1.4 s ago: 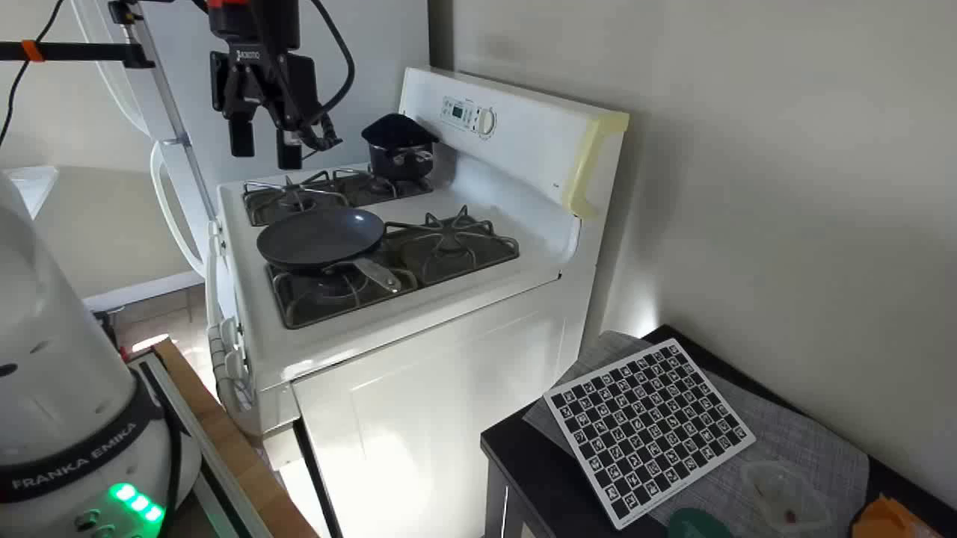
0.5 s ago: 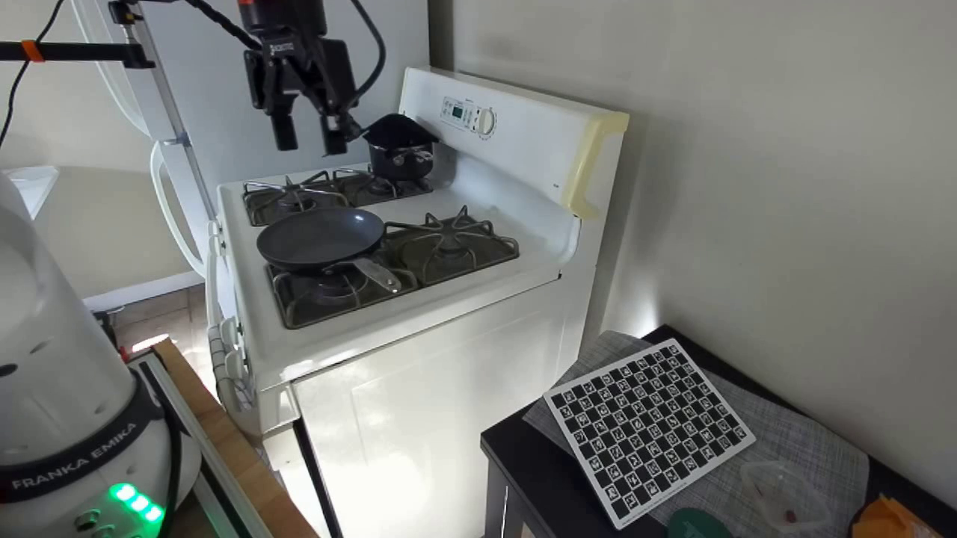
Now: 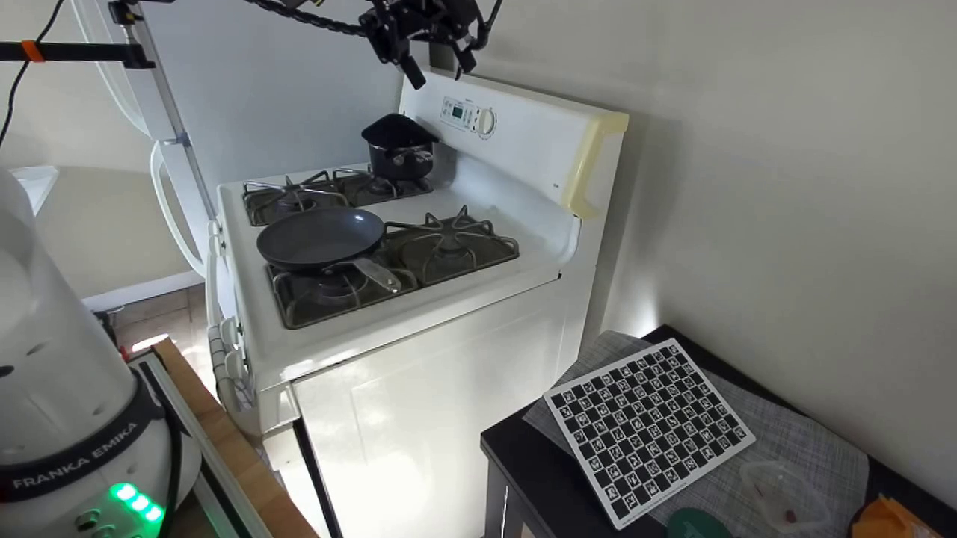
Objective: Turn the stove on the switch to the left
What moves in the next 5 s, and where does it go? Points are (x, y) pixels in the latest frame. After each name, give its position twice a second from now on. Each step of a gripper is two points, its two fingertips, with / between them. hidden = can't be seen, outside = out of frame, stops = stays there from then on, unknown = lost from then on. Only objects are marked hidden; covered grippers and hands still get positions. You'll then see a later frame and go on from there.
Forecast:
gripper: (467, 72)/(421, 88) (486, 74)/(447, 84) (486, 76)/(448, 85) (489, 87)/(456, 91) (498, 96)/(469, 96) (488, 108)/(460, 105) (492, 113)/(472, 111) (490, 116)/(472, 114) stops

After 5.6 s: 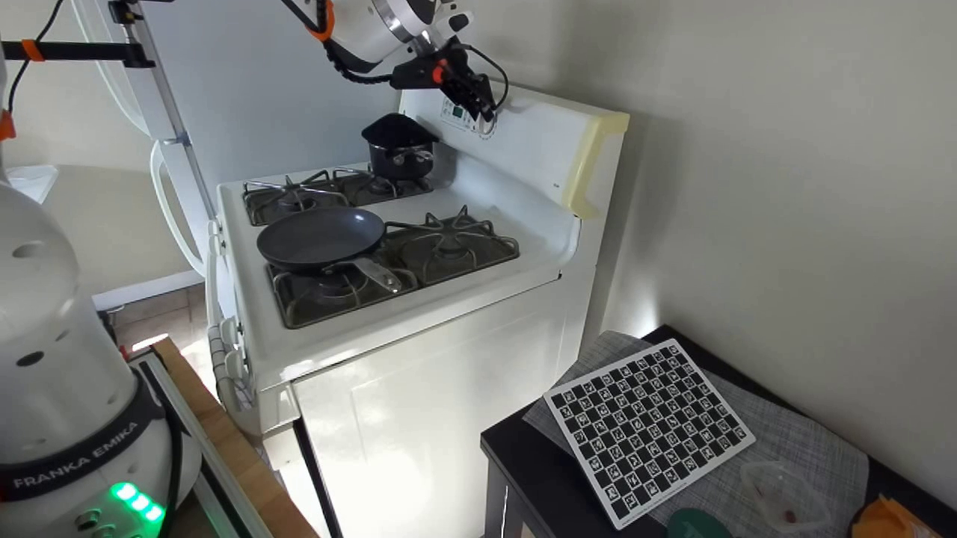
gripper: (489, 119)/(480, 119) (488, 120)/(480, 119) (485, 121)/(475, 120) (481, 121)/(479, 121) (481, 121)/(479, 121) (481, 121)/(479, 121) (480, 119)/(477, 120) (486, 129)/(483, 130) (494, 113)/(474, 121) (484, 106)/(456, 113) (482, 119)/(467, 121)

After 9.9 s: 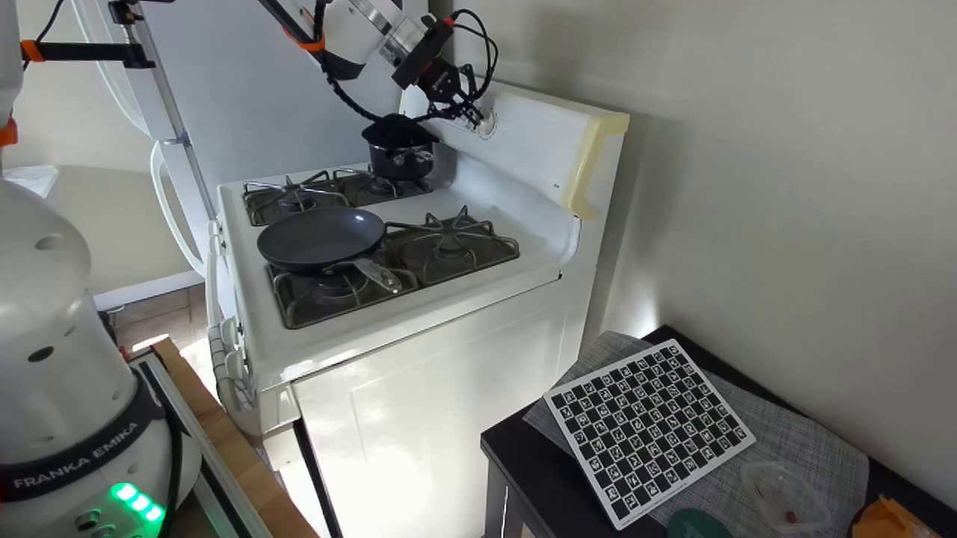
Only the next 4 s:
gripper: (481, 119)/(479, 121) (481, 119)/(479, 121) (486, 117)/(469, 136) (486, 99)/(460, 131) (483, 85)/(456, 116) (476, 65)/(448, 96) (467, 62)/(443, 90) (461, 66)/(440, 90) (458, 69)/(438, 92)

